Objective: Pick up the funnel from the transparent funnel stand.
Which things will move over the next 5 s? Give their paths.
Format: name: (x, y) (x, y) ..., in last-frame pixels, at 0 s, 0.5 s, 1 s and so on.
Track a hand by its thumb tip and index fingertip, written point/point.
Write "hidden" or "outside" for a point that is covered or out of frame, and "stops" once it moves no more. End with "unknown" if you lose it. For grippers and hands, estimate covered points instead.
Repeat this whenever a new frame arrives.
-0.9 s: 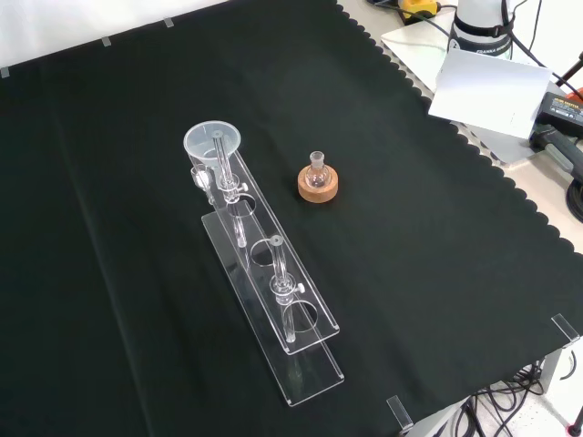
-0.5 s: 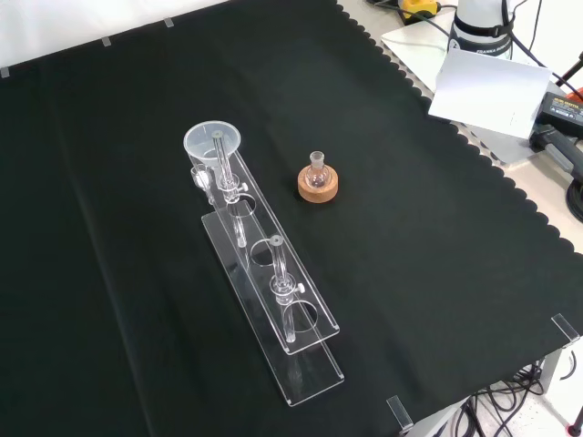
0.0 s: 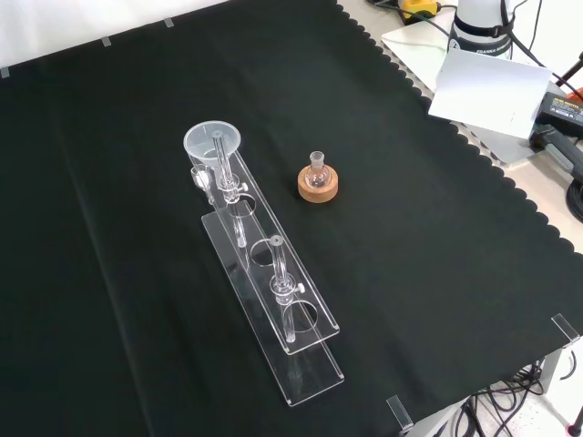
five-fingered robot hand: outside outside outside (231, 25)/(160, 13) (241, 78)/(160, 74) (253, 119)/(164, 121) (262, 138)/(169, 142) (261, 147)/(170, 153) (257, 150)/(170, 159) (254, 150)/(172, 158) (252, 152)/(178, 156)

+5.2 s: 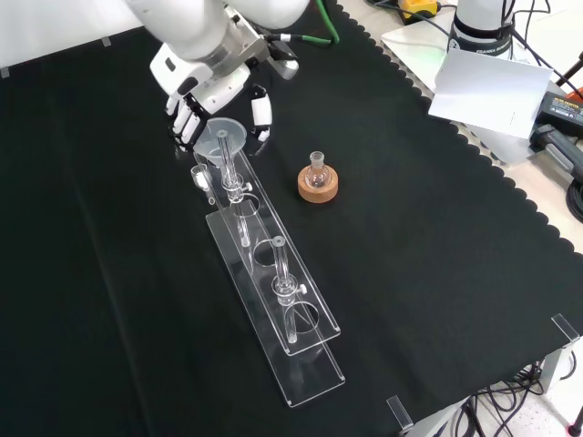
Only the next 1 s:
translucent plastic funnel: (219, 144) (224, 118) (228, 92)
five-fingered robot hand: (251, 153)/(180, 155) (257, 128)/(185, 125) (263, 104)/(189, 95)

